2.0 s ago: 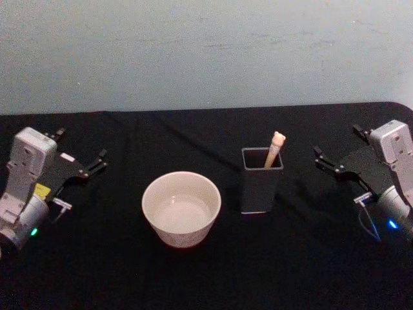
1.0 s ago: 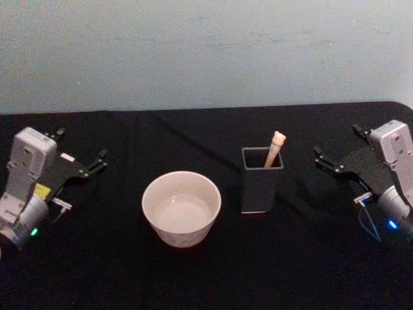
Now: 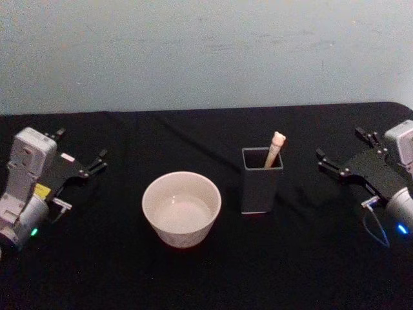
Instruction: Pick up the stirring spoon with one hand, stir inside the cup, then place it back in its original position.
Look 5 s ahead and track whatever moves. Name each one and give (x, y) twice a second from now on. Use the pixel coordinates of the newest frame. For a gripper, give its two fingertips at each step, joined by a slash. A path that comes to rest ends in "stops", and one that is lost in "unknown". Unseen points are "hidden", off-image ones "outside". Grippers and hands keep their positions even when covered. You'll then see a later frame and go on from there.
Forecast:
metal spoon with cream handle: (266, 168) (266, 168) (266, 168) (266, 168) (266, 168) (266, 168) (267, 168) (268, 167) (268, 167) (268, 167) (273, 152)
robot's right gripper: (321, 153)/(358, 132) (305, 171)/(339, 147) (278, 164)/(309, 142) (268, 150)/(299, 132) (264, 151)/(294, 134) (264, 151)/(294, 134) (267, 149)/(291, 135) (275, 145)/(285, 139) (277, 144)/(284, 141) (277, 144)/(284, 140) (283, 127)/(290, 124)

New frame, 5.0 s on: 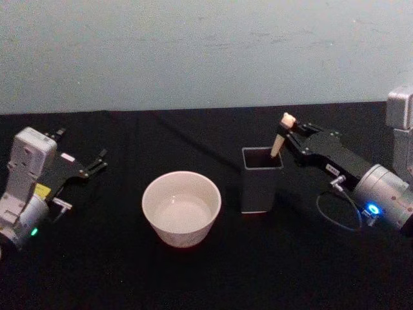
metal spoon with cream handle: (273, 152) (275, 126) (246, 134) (218, 142) (202, 172) (185, 196) (174, 193) (182, 180) (199, 179) (191, 193) (181, 196)
robot's right gripper: (283, 127)/(290, 124) (290, 97)/(297, 93) (276, 75)/(283, 71) (227, 116)/(234, 110) (206, 154)/(211, 147) (185, 173)/(191, 165) (169, 172)/(175, 165) (183, 153)/(188, 147) (205, 156)/(211, 149) (199, 174)/(205, 167) (176, 177)/(182, 170)

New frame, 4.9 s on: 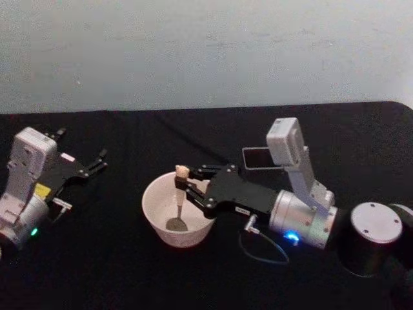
metal spoon with cream handle: (179, 200) (188, 181) (191, 174) (184, 186) (177, 198) (189, 187) (202, 176) (196, 191) (180, 193) (180, 178) (198, 175)
robot's right gripper: (179, 179)/(185, 172) (181, 153)/(187, 147) (205, 147)/(211, 141) (204, 172)/(210, 165) (178, 176)/(184, 168) (177, 156)/(183, 150) (204, 148)/(210, 142) (205, 169)/(211, 162) (178, 175)/(184, 168) (179, 154)/(185, 148) (200, 152)/(206, 146)

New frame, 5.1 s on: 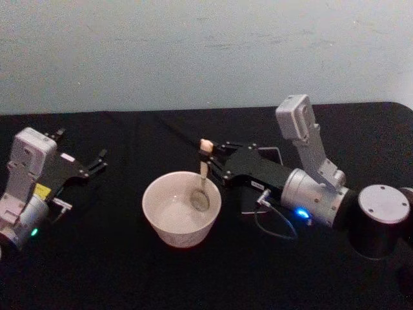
metal spoon with cream handle: (203, 176) (203, 189) (191, 187) (193, 172) (204, 163) (223, 146) (250, 127) (276, 113) (283, 122) (277, 137) (271, 150)
robot's right gripper: (203, 153)/(209, 147) (205, 166)/(211, 160) (191, 166)/(197, 159) (198, 148)/(204, 142) (209, 139)/(216, 134) (235, 116)/(242, 113) (268, 93)/(275, 92) (295, 85)/(303, 84) (303, 94)/(311, 93) (293, 110)/(301, 108) (284, 125)/(291, 123)

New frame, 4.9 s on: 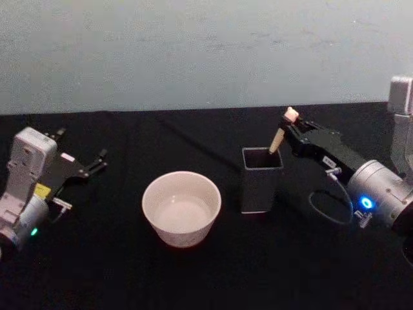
metal spoon with cream handle: (272, 148) (268, 160) (267, 165) stops
robot's right gripper: (286, 121)/(293, 120) (280, 135)/(287, 134) (278, 141)/(286, 139) (278, 140)/(286, 139) (270, 141)/(292, 136) (265, 143)/(298, 135) (265, 143)/(298, 135) (291, 99)/(332, 93) (312, 123)/(354, 118) (312, 147)/(352, 142) (312, 146)/(352, 141)

